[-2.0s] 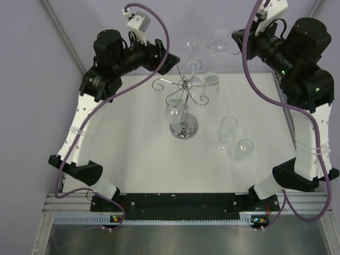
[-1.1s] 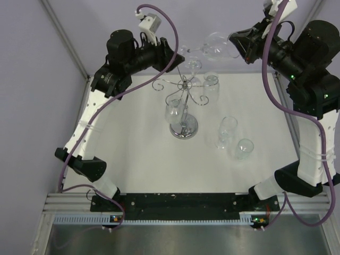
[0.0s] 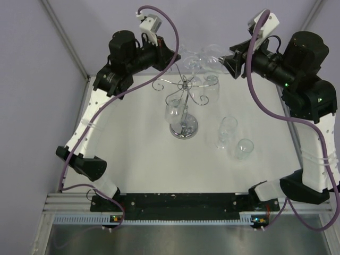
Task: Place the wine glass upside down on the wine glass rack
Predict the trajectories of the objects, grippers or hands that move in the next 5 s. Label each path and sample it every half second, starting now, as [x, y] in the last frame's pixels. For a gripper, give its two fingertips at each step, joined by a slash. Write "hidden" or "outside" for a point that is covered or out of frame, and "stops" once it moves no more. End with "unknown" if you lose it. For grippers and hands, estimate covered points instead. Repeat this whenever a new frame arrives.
clear round wine glass: [208, 57] [198, 55] [165, 46] [138, 49] [129, 64] [146, 71] [161, 75] [169, 74] [173, 73] [173, 70] [172, 69]
robot's left gripper: [179, 55]/[180, 55] [165, 51]/[166, 52] [129, 46]/[130, 46] [88, 44]/[90, 45] [95, 54]/[96, 55] [127, 56]/[127, 57] [145, 60]/[146, 61] [155, 62]/[156, 63] [162, 60]/[163, 61] [164, 58]/[164, 59] [160, 55]/[161, 56]
robot's right gripper: [218, 58]/[227, 49] [222, 63]/[238, 48] [225, 66]/[241, 51] [224, 68]/[240, 53] [224, 70]/[240, 55] [224, 74]/[239, 59] [225, 76]/[241, 61] [225, 77]/[241, 62] [226, 77]/[242, 63] [227, 78]/[243, 64] [228, 78]/[244, 64]

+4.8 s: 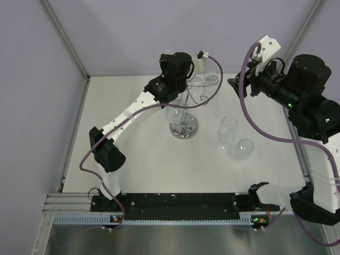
clear round wine glass: [173, 69] [171, 70] [170, 71] [171, 72] [171, 74] [171, 76] [171, 77] [170, 78] hidden hidden [169, 78]
robot's left gripper: [162, 55]/[162, 56] [160, 56]/[160, 57] [159, 58]/[159, 59] [159, 62]/[160, 63] [159, 63]/[160, 64] [161, 64]/[162, 67] [160, 63]/[162, 68] [161, 67]/[164, 74] [158, 65]/[163, 77] [151, 59]/[162, 73] [146, 59]/[162, 76]
robot's right gripper: [228, 79]/[244, 64] [228, 79]/[244, 65] [229, 79]/[246, 65] [229, 83]/[246, 69] [232, 87]/[249, 73] [233, 89]/[251, 76] [234, 90]/[251, 76] [234, 92]/[252, 79] [235, 102]/[252, 91] [233, 115]/[248, 106] [232, 126]/[245, 118]

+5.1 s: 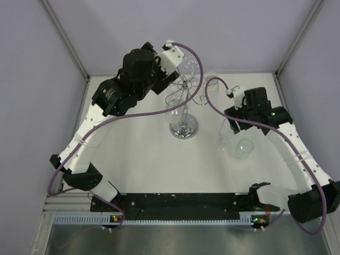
tall clear wine glass: [227, 133] [228, 135] [232, 131] [242, 119] [253, 108] [251, 88] [239, 80] [238, 81] [234, 82] [232, 88] [228, 89]
robot's left gripper: [145, 59]/[162, 76] [141, 59]/[158, 77] [142, 61]/[160, 78] [152, 64]/[170, 82] [166, 66]/[183, 85] [181, 72]/[196, 90] [191, 72]/[205, 85] [199, 76]/[206, 83] [201, 78]/[204, 81] [201, 78]/[203, 80] [198, 74]/[199, 75]
robot's right gripper: [232, 126]/[244, 119] [233, 126]/[238, 123] [237, 126]/[237, 126] [251, 110]/[252, 110] [277, 106]/[277, 106] [280, 77]/[280, 77] [260, 69]/[260, 69] [259, 69]/[259, 69] [255, 71]/[255, 71] [244, 84]/[250, 79] [243, 89]/[255, 79]

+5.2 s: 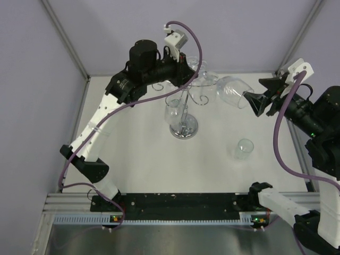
tall clear wine glass: [226, 89] [222, 82] [217, 82] [224, 99] [221, 105] [217, 106] [213, 106] [209, 106] [208, 105] stops
robot's left gripper: [196, 73]/[197, 74] [189, 67]/[190, 68] [184, 63]/[185, 64] [199, 75]/[200, 77] [205, 81]/[206, 82] [203, 84]/[204, 86] [199, 85]/[199, 87] [194, 86]/[195, 87] [193, 87]/[194, 88] [192, 88]/[192, 89] [192, 92]/[192, 93]
robot's right gripper: [243, 90]/[257, 79] [246, 94]/[260, 83] [253, 96]/[269, 86] [257, 96]/[274, 87] [257, 98]/[274, 89] [257, 99]/[273, 90] [255, 101]/[271, 91] stops

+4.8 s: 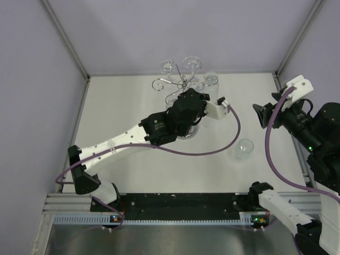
tall clear wine glass: [205, 105] [206, 109] [206, 114] [207, 117] hidden hidden hidden hidden hidden hidden hidden
robot's left gripper: [191, 89]/[191, 91] [193, 95]/[194, 96] [196, 98]/[196, 100] [201, 98]/[201, 99] [201, 97]/[201, 99] [203, 97]/[203, 101] [203, 97]/[203, 104] [201, 92]/[202, 110] [197, 89]/[199, 111] [193, 89]/[194, 110] [189, 88]/[190, 110]
robot's right gripper: [253, 102]/[270, 93] [252, 103]/[268, 94] [252, 103]/[268, 94] [252, 104]/[268, 95] [253, 105]/[269, 96] [250, 112]/[266, 104] [248, 124]/[262, 118] [247, 137]/[260, 131] [246, 142]/[257, 135] [245, 142]/[254, 136] [244, 141]/[249, 136]

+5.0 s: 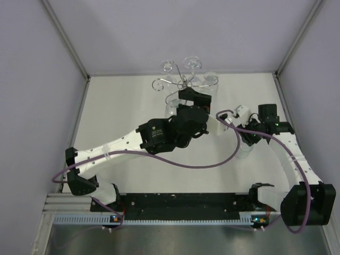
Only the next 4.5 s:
short clear wine glass: [243, 149] [242, 149] [242, 149] [241, 148] [245, 148] [248, 147] [247, 147] [241, 147] [243, 144] [245, 142]
robot's left gripper: [189, 88]/[189, 110] [188, 86]/[189, 107] [188, 86]/[188, 107] [187, 87]/[187, 110] [190, 91]/[191, 114] [194, 89]/[195, 112] [196, 81]/[199, 105] [193, 73]/[197, 95] [194, 81]/[192, 99] [188, 82]/[188, 101]
robot's right gripper: [244, 141]/[248, 136] [245, 140]/[247, 138] [245, 141]/[247, 140] [246, 141]/[246, 140] [250, 143]/[250, 142] [253, 142]/[254, 142] [249, 142]/[249, 142] [245, 142]/[246, 142] [248, 139]/[248, 138] [251, 134]/[251, 134]

